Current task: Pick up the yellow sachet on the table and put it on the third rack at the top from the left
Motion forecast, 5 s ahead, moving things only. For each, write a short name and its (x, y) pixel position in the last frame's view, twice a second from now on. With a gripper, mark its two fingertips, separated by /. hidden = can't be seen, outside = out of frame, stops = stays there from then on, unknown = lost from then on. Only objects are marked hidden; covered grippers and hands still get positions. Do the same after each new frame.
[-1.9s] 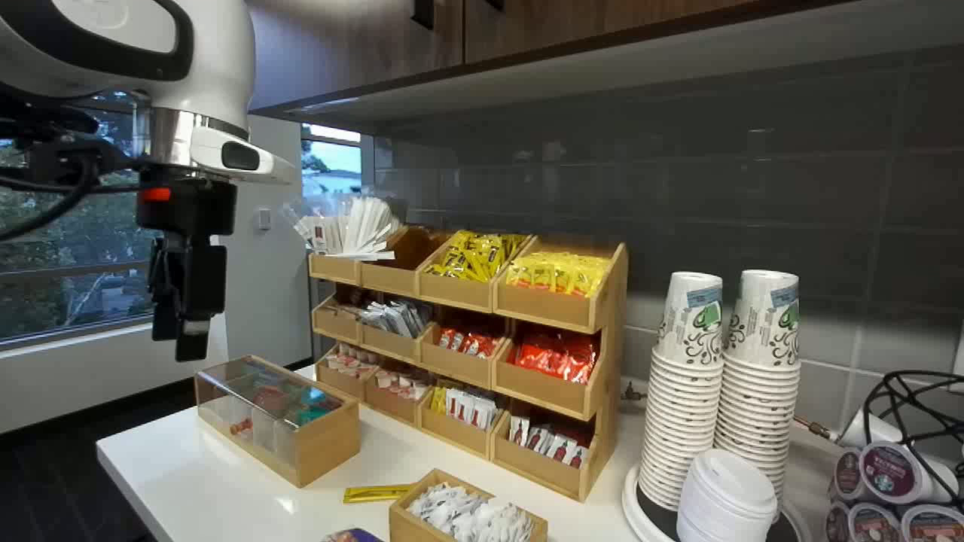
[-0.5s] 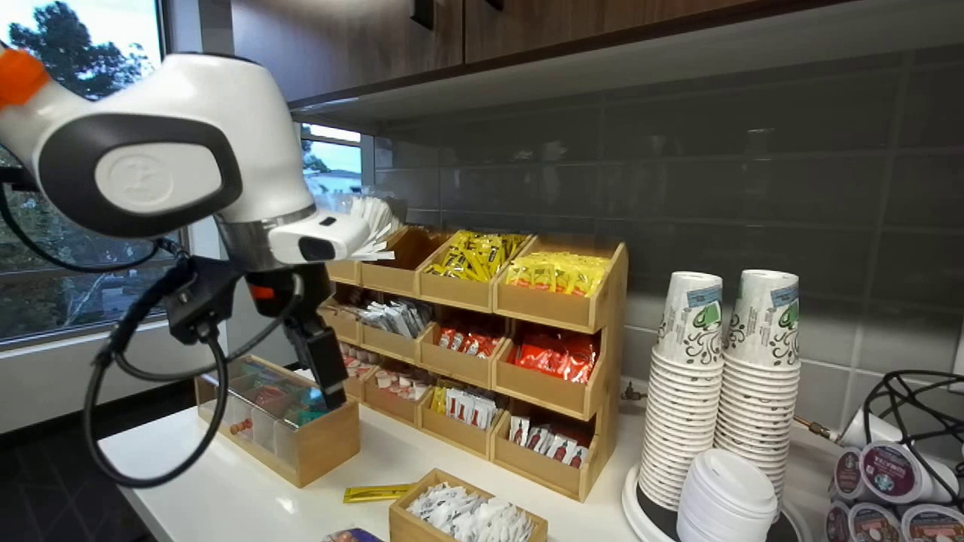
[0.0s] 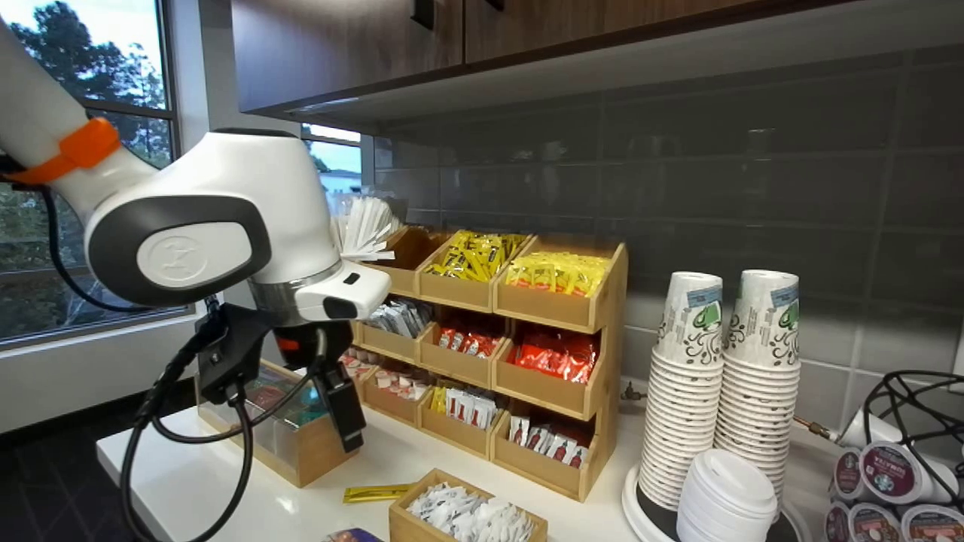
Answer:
yellow sachet: (380, 492) (380, 492) (380, 492) (380, 492) (380, 491) (383, 484) (387, 466) (374, 433) (363, 393) (368, 326) (380, 291)
gripper: (354, 446)/(332, 405) (375, 455)/(353, 414) (374, 483)/(357, 437) (387, 490)/(370, 446) (396, 496)/(381, 458) (399, 490)/(394, 476) (401, 479)/(400, 479) (388, 461)/(388, 461) (376, 398)/(375, 398) (386, 312)/(385, 311) (387, 305)/(387, 304)

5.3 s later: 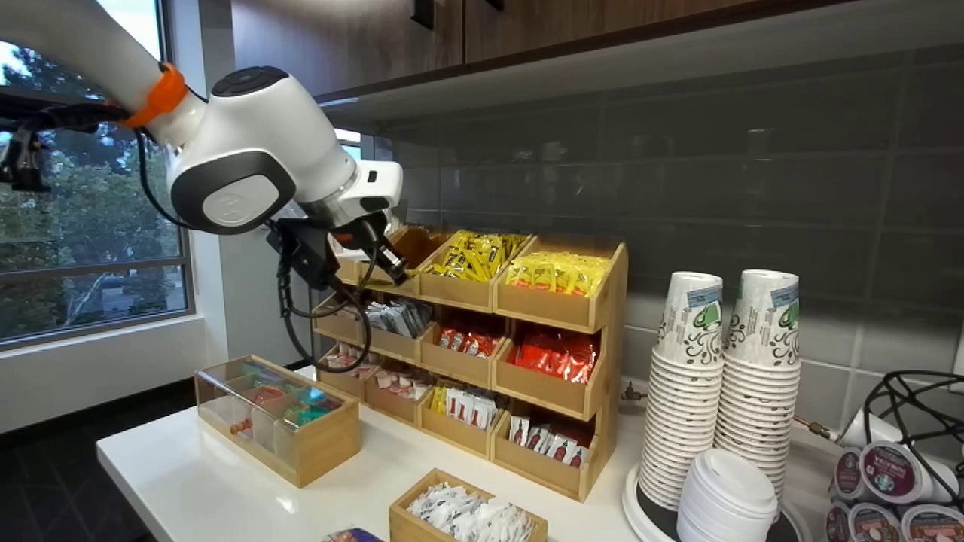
yellow sachet: (387, 279) (420, 246) (448, 237) (476, 234) (483, 237) (490, 241) stops
gripper: (403, 281)/(402, 281) (432, 248)/(431, 248) (464, 225)/(464, 225) (489, 233)/(488, 233) (498, 237)/(498, 237) (507, 242)/(502, 241) (516, 249)/(488, 245) (511, 233)/(473, 225) (521, 236)/(482, 230) (491, 244)/(452, 238) (461, 230)/(423, 224)

